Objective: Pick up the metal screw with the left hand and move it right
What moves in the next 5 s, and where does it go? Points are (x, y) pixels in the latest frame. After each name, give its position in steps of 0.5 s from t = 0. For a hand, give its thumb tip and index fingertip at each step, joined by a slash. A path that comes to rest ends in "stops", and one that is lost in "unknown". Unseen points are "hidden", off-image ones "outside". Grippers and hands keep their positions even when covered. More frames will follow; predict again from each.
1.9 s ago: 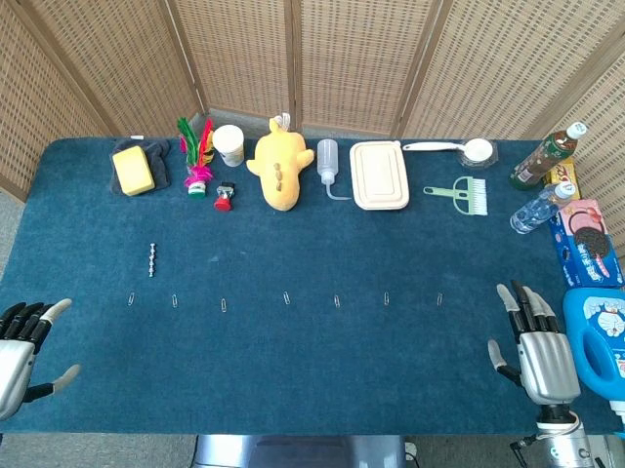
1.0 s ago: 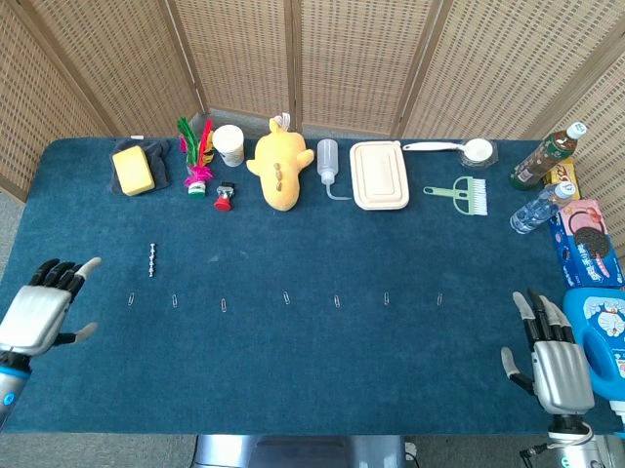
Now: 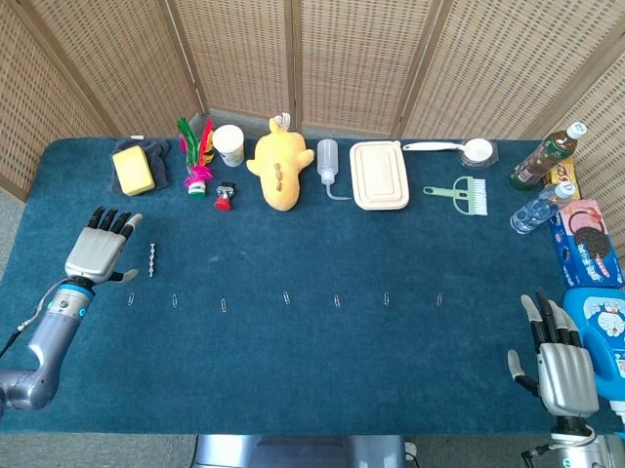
silver metal screw: (152, 260) (152, 260) (152, 259) (153, 258) (154, 257) (158, 254) (166, 254) stops
left robot hand: (137, 271)/(141, 215) (144, 269)/(144, 214) (148, 270)/(151, 218) (149, 269)/(152, 218) (150, 270)/(154, 217) (161, 263)/(165, 210) (177, 256)/(180, 205) (180, 255)/(183, 205) (162, 260)/(167, 230) (160, 257)/(168, 235) (175, 254)/(172, 235)
right robot hand: (511, 351)/(523, 296) (511, 350)/(522, 295) (516, 352)/(529, 298) (518, 353)/(532, 299) (519, 354)/(535, 300) (521, 354)/(537, 301) (525, 357)/(541, 303) (524, 358)/(541, 304) (518, 356)/(535, 303) stops

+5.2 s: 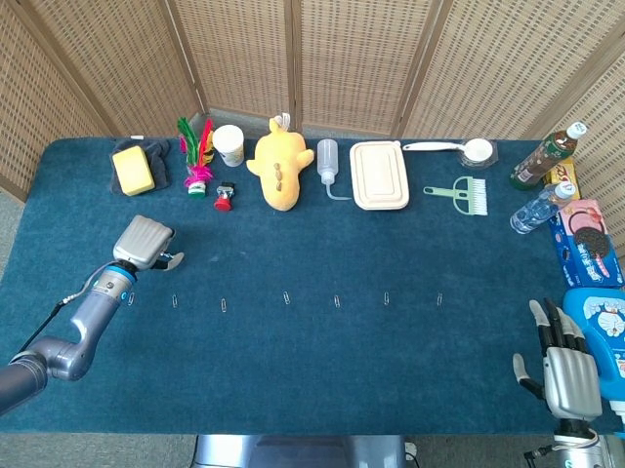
silver metal screw: (166, 254) (166, 254) (166, 254) (166, 254) (166, 254) (166, 254) (166, 254) (164, 253) (168, 251) (197, 261) (244, 284)
left robot hand: (183, 254)/(172, 237) (181, 254)/(178, 234) (186, 257)/(180, 237) (181, 259)/(180, 239) (178, 257)/(180, 242) (178, 257)/(181, 243) (178, 258)/(181, 244) (177, 258)/(180, 245) (181, 258)/(183, 247) (209, 270)/(210, 259) (255, 295)/(258, 284)

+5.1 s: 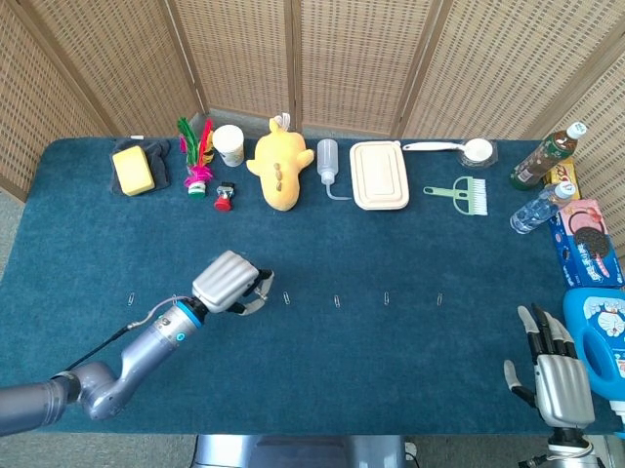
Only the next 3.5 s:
silver metal screw: (253, 289) (278, 299) (286, 301) (256, 275) (209, 246) (232, 264) (240, 269) (240, 269)
metal paper clip: (286, 297) (286, 297) (294, 304) (266, 281) (221, 253) (221, 262) stops
left robot hand: (264, 300)/(268, 290) (288, 309)/(291, 298) (296, 310)/(298, 300) (266, 284)/(268, 274) (221, 255)/(222, 245) (216, 261)/(231, 220) (143, 299)/(150, 245) (50, 343)/(44, 283)
right robot hand: (508, 361)/(520, 307) (507, 361)/(520, 306) (508, 362)/(521, 308) (505, 361)/(517, 307) (498, 359)/(509, 305) (499, 356)/(510, 302) (491, 345)/(499, 291) (481, 333)/(483, 279)

